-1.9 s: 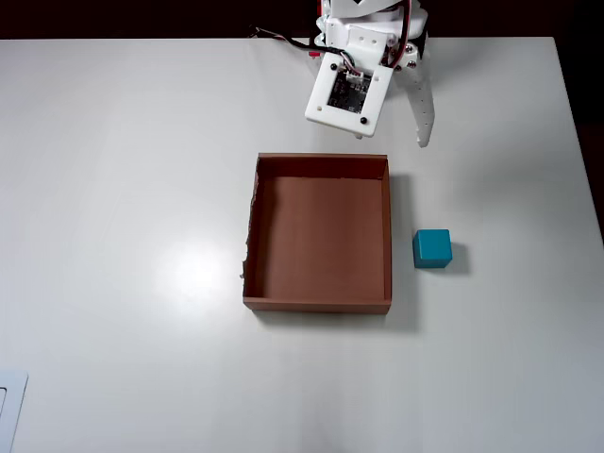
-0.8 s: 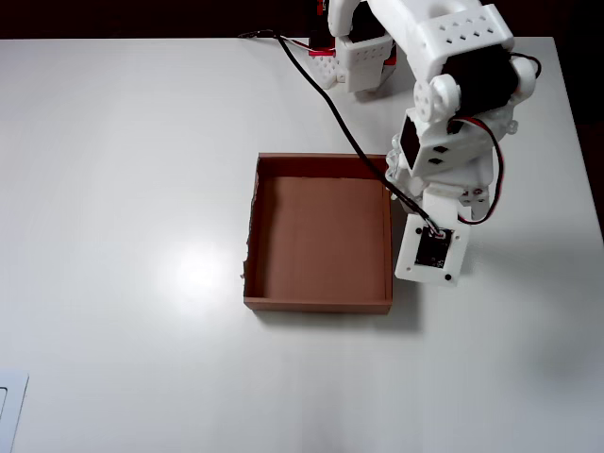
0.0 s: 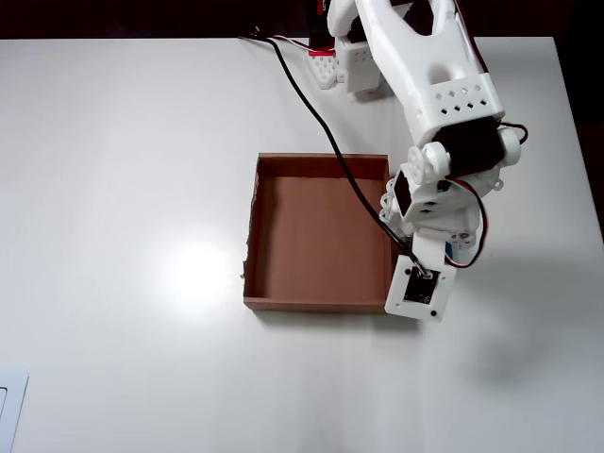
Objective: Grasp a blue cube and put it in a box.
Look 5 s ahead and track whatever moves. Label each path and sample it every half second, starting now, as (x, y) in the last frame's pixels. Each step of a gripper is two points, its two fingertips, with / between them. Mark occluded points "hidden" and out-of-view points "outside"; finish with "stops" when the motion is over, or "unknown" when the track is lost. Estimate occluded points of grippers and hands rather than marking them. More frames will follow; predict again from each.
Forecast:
blue cube: (432, 248) (432, 248) (432, 248) (431, 248) hidden hidden (388, 232) (343, 218) (316, 209) (311, 217) (315, 223)
gripper: (413, 238)/(438, 254) (418, 241)/(441, 257) (420, 242)/(432, 250) (421, 241)/(425, 244) (424, 244)/(427, 246) (439, 236)/(442, 239) (399, 221)/(401, 223) (334, 207)/(335, 210) (317, 195)/(318, 198) (313, 206)/(314, 209) (317, 215)/(318, 218)

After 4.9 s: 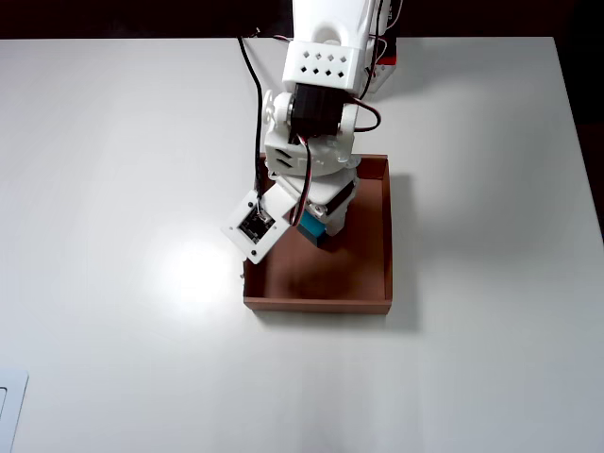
gripper: (316, 215)/(317, 218) (318, 216)/(319, 220) (319, 215)/(327, 240) (309, 202)/(316, 228) (306, 162)/(314, 183) (313, 141)/(318, 149) (327, 133)/(331, 136) (338, 137)/(343, 139) (340, 148)/(345, 151) (342, 160)/(345, 162) (344, 154)/(349, 156)

